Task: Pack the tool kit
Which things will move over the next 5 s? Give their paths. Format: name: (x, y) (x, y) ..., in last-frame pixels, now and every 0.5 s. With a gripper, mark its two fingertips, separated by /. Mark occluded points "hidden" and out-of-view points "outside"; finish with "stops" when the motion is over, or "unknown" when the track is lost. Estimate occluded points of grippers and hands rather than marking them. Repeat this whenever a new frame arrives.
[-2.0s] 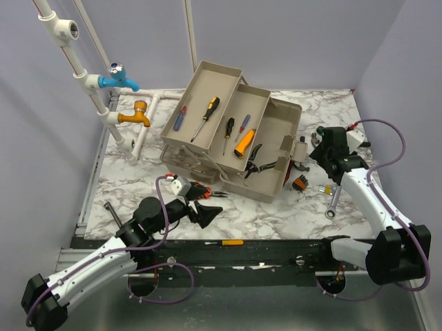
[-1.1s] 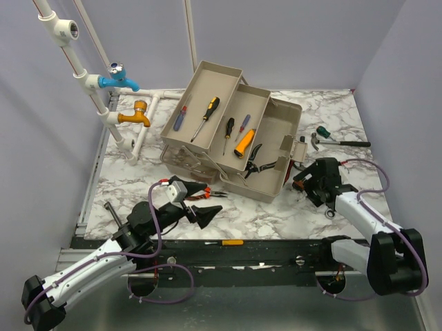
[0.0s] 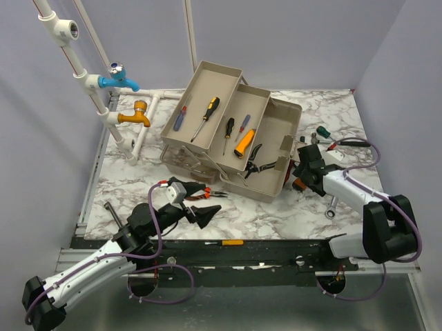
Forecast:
orange and black hex key set: (300, 183) (299, 184) (297, 185) (296, 185) (296, 185) (296, 184) (309, 166) (269, 132) (236, 120) (225, 122) (224, 122)
robot's right gripper: (302, 174)/(319, 188) (302, 178)/(319, 190) (300, 178)/(317, 193) (294, 181)/(306, 197) (298, 182)/(304, 195) (302, 185)/(302, 185) (312, 168)/(312, 168) (269, 128)/(269, 129) (236, 115)/(237, 116) (235, 110)/(247, 115) (274, 112)/(290, 119)

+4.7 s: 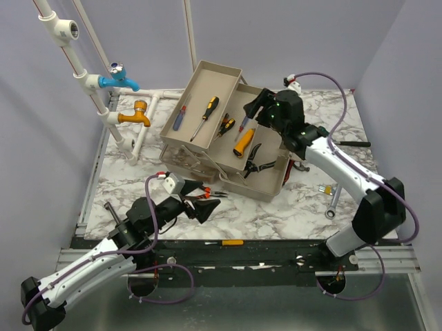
robot's left gripper: (203, 182)/(220, 199) (206, 179)/(223, 196) (211, 180)/(227, 200) stops
robot's right gripper: (246, 106)/(260, 112) (292, 125)/(308, 133) (326, 159)/(341, 172) (331, 182)/(341, 201) (330, 183)/(335, 199) (331, 187)/(333, 195) (330, 184)/(331, 187) (336, 162)/(339, 179) (340, 163)/(352, 179) (346, 138)/(353, 154) (347, 140)/(352, 155)

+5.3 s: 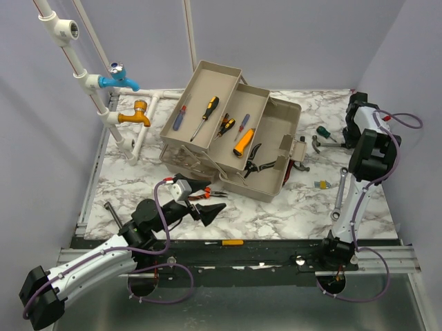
black-handled claw hammer: (341, 145) (344, 142) (335, 121) (291, 108) (273, 129) (264, 152) (262, 156) stops
robot's left gripper: (211, 182)/(226, 203) (211, 182)/(226, 203) (212, 183)/(226, 204) (204, 171)/(223, 188) (194, 162)/(215, 175) (195, 162)/(217, 175) (196, 162)/(217, 176) (207, 168)/(226, 182) (209, 163)/(228, 177) (195, 151)/(218, 165) (188, 147)/(212, 161)
robot's right gripper: (349, 147)/(349, 148) (355, 145)/(355, 147) (345, 117)/(346, 118) (292, 98)/(293, 99) (280, 114)/(281, 114) (264, 139)/(274, 144) (276, 114)/(288, 118) (316, 106)/(334, 114) (312, 116)/(333, 118) (317, 132)/(336, 132) (322, 132)/(325, 132)

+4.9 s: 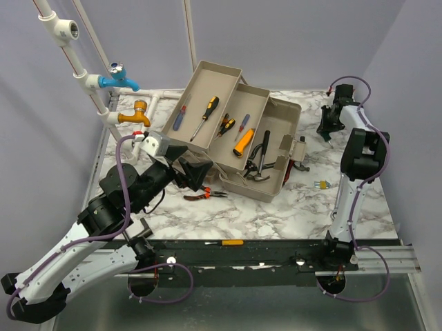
stubby green screwdriver: (327, 138) (323, 135) (301, 123) (252, 104) (210, 104) (191, 108) stops
robot's left gripper: (188, 147)/(212, 161) (179, 148)/(204, 162) (180, 151)/(205, 165) (177, 152)/(201, 166) (171, 153)/(196, 167) (169, 155)/(194, 168) (175, 159)/(199, 171) (180, 163)/(203, 175) (179, 167)/(202, 177) (177, 168)/(200, 177) (174, 175)/(197, 179)
robot's right gripper: (322, 132)/(325, 132) (323, 124)/(327, 124) (310, 116)/(314, 118) (249, 91)/(252, 94) (207, 90)/(210, 92) (204, 81)/(218, 87) (248, 101)/(266, 106) (267, 144)/(285, 150) (268, 164)/(284, 169) (275, 173)/(290, 177) (286, 177)/(288, 177)

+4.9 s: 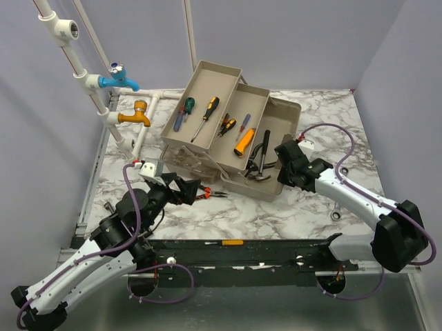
beige cantilever toolbox with clear lid: (231, 134) (235, 134) (235, 134) (235, 134) (235, 134) (235, 134) (238, 135) (241, 133) (241, 131) (245, 130) (250, 128)
stubby green screwdriver: (189, 109) (192, 112) (192, 112) (192, 112) (192, 112) (193, 113) (197, 115) (211, 114) (225, 115) (233, 117) (241, 120)
small black and yellow screwdriver: (222, 132) (227, 134) (227, 134) (227, 134) (227, 134) (228, 134) (231, 135) hidden hidden hidden hidden
robot's left gripper: (176, 173)/(199, 179) (167, 178)/(188, 177) (163, 184)/(179, 176) (164, 169)/(175, 162) (166, 159)/(171, 156) (168, 158)/(172, 156) (175, 156)/(176, 156) (176, 145)/(177, 145) (188, 133)/(189, 133) (211, 128)/(211, 128) (231, 130)/(232, 130)
robot's right gripper: (284, 178)/(285, 178) (293, 175)/(295, 175) (293, 174)/(295, 175) (293, 174)/(294, 175) (293, 174)/(294, 175) (293, 174)/(294, 175) (295, 174)/(296, 175) (295, 174)/(297, 175) (295, 175)/(296, 176) (294, 169)/(302, 173) (306, 158)/(317, 164)

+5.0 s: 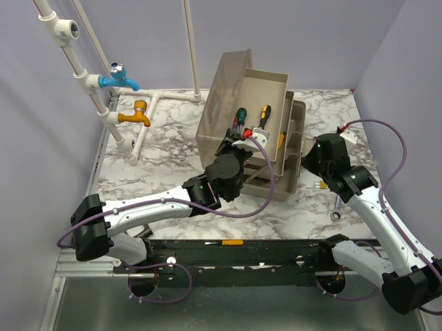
beige cantilever toolbox with clear lid: (250, 128) (260, 130) (270, 137) (273, 139) (272, 139) (263, 139) (252, 139) stops
stubby green screwdriver: (241, 120) (253, 129) (262, 133) (266, 135) (265, 135) (256, 134) (245, 134) stops
robot's left gripper: (232, 130)/(233, 130) (271, 147)/(277, 151) (282, 159)/(296, 169) (242, 134)/(262, 141) (235, 145)/(253, 147) (230, 144)/(248, 144) (217, 137)/(236, 139) (216, 117)/(237, 120) (224, 123)/(244, 125) (228, 124)/(247, 125) (228, 123)/(247, 124)
robot's right gripper: (306, 158)/(318, 164) (315, 152)/(332, 163) (321, 150)/(339, 162) (302, 134)/(324, 145) (284, 136)/(303, 146) (274, 135)/(291, 144) (264, 139)/(283, 147) (303, 138)/(321, 150) (310, 166)/(310, 166) (288, 159)/(288, 159) (281, 151)/(281, 151)

